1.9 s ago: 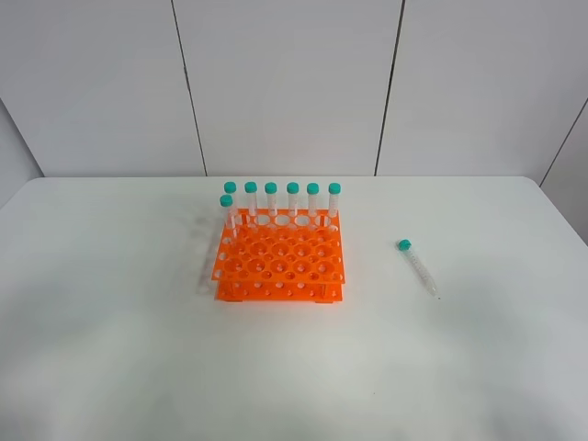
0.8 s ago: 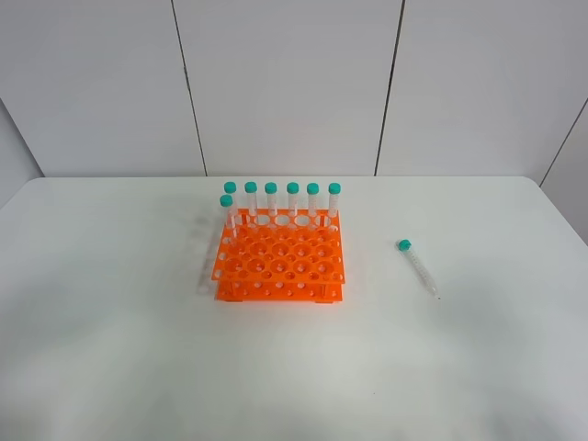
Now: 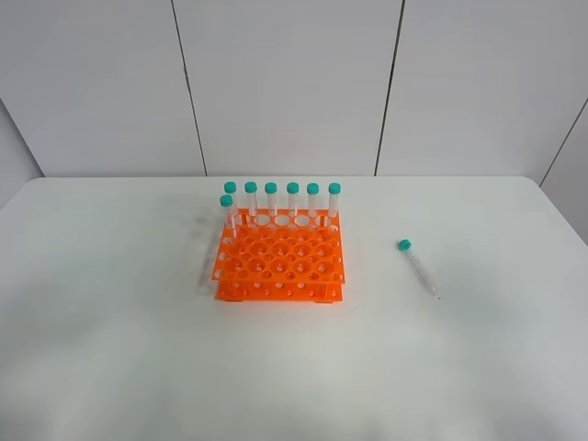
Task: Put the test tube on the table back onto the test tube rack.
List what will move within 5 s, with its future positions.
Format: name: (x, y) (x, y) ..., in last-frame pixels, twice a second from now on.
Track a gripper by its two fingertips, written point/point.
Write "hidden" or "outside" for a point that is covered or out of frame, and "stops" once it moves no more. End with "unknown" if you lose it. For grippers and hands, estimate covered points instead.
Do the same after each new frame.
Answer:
clear test tube with teal cap: (419, 267) (419, 267) (419, 267) (419, 267) (419, 267) (419, 267) (419, 267) (419, 267) (420, 267) (425, 259) (422, 220)
right gripper: outside outside (447, 227)/(483, 224) (437, 249)/(471, 246) (427, 268)/(459, 265) (421, 276)/(452, 273) (418, 279)/(448, 276) (415, 285)/(443, 281) (416, 287)/(441, 283) (426, 279)/(439, 277) (423, 242)/(436, 240)

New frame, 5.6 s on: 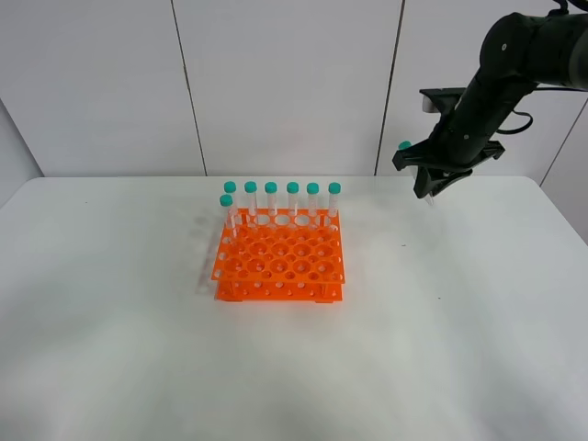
clear test tube with teal cap: (418, 174) (316, 156) (167, 139) (173, 162) (174, 170) (198, 183) (264, 224) (309, 231) (365, 224) (372, 237) (354, 246)
right gripper: (420, 198)/(432, 196) (320, 182)/(330, 177) (178, 164)/(180, 153) (181, 180)/(186, 168) (179, 192)/(190, 178) (199, 213)/(217, 197) (260, 252)/(281, 233) (302, 262)/(324, 242) (353, 263)/(376, 244) (361, 276)/(384, 256) (347, 284)/(368, 265)

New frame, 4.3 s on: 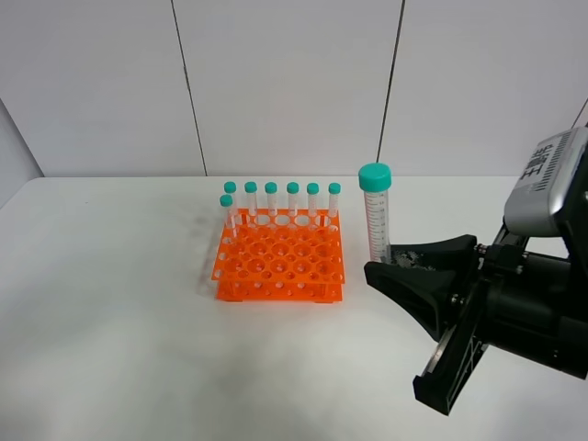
clear test tube with teal cap: (379, 232) (358, 246) (354, 236) (354, 230) (354, 229) (354, 227) (354, 224) (355, 208) (356, 207) (356, 202) (356, 197)
left gripper: outside outside (78, 291)/(28, 207) (158, 230)/(116, 159) (240, 212)/(199, 147) (315, 209)/(267, 141) (390, 205)/(330, 131) (398, 197)/(338, 126) (402, 186)/(341, 117) (397, 181)/(343, 120) (391, 175)/(347, 124)
right gripper: (367, 272)/(390, 252) (350, 283)/(372, 265) (346, 275)/(368, 257) (344, 269)/(367, 251) (344, 268)/(367, 251) (344, 267)/(366, 249) (344, 264)/(366, 246) (343, 250)/(366, 234) (343, 250)/(366, 233) (342, 246)/(366, 229) (342, 242)/(367, 226)

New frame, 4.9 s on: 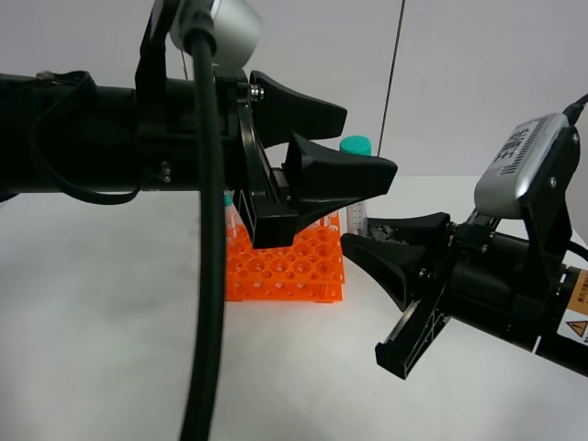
clear test tube with teal cap: (356, 198) (356, 196) (356, 196) (354, 192) (350, 189) (342, 184) (334, 179) (332, 178) (332, 178) (335, 180) (338, 182)
left gripper: (393, 177)/(345, 122) (385, 167)/(355, 130) (379, 159)/(363, 136) (376, 157)/(360, 134) (373, 155)/(356, 132) (365, 151)/(349, 129) (357, 148)/(341, 126) (355, 147)/(339, 126) (355, 148)/(340, 126) (358, 149)/(342, 127) (362, 151)/(345, 128)
right gripper: (342, 243)/(367, 226) (342, 242)/(367, 226) (343, 242)/(367, 226) (333, 252)/(367, 219) (323, 263)/(374, 210) (324, 281)/(376, 225) (327, 301)/(376, 245) (347, 366)/(388, 306) (377, 395)/(419, 338) (412, 380)/(432, 335) (447, 357)/(441, 325)

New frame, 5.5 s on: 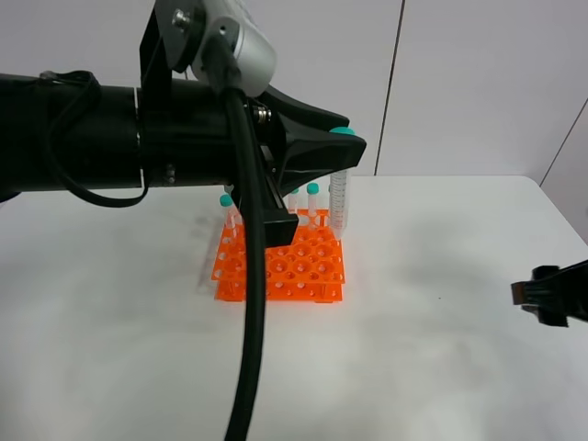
clear test tube with teal cap: (339, 183) (342, 185) (344, 186) (347, 186) (347, 186) (350, 188) (350, 188) (350, 188) (347, 187) (326, 186) (293, 184)
left gripper: (363, 151)/(347, 129) (366, 153)/(350, 130) (368, 154)/(352, 131) (371, 155)/(356, 132) (372, 156)/(356, 132) (375, 157)/(359, 133) (375, 157)/(359, 133) (375, 157)/(359, 133) (371, 155)/(356, 132) (351, 155)/(335, 134) (312, 149)/(294, 133)
right gripper: (541, 319)/(524, 303) (558, 291)/(561, 271) (573, 359)/(586, 353) (584, 356)/(586, 352) outside outside outside outside outside outside outside

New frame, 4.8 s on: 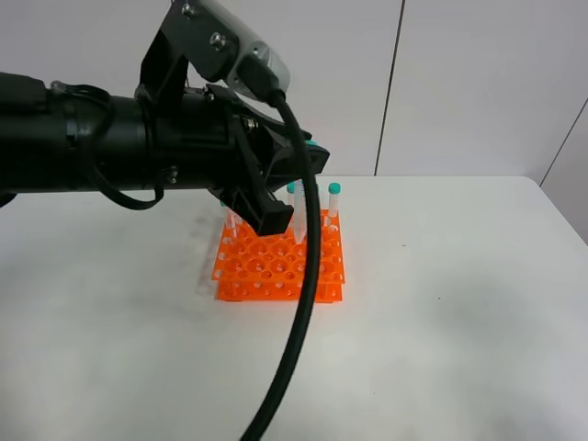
clear test tube with teal cap: (302, 190) (278, 175) (258, 163) (250, 175) (253, 184) (250, 190) (248, 195) (248, 197) (248, 200) (248, 203) (249, 210)
left gripper: (326, 160)/(309, 141) (290, 132)/(271, 122) (263, 118)/(244, 113) (253, 133)/(234, 131) (258, 147)/(241, 144) (255, 160)/(238, 158) (254, 168)/(237, 165) (254, 171)/(238, 169) (254, 175)/(238, 172) (255, 178)/(238, 174) (255, 185)/(239, 181)

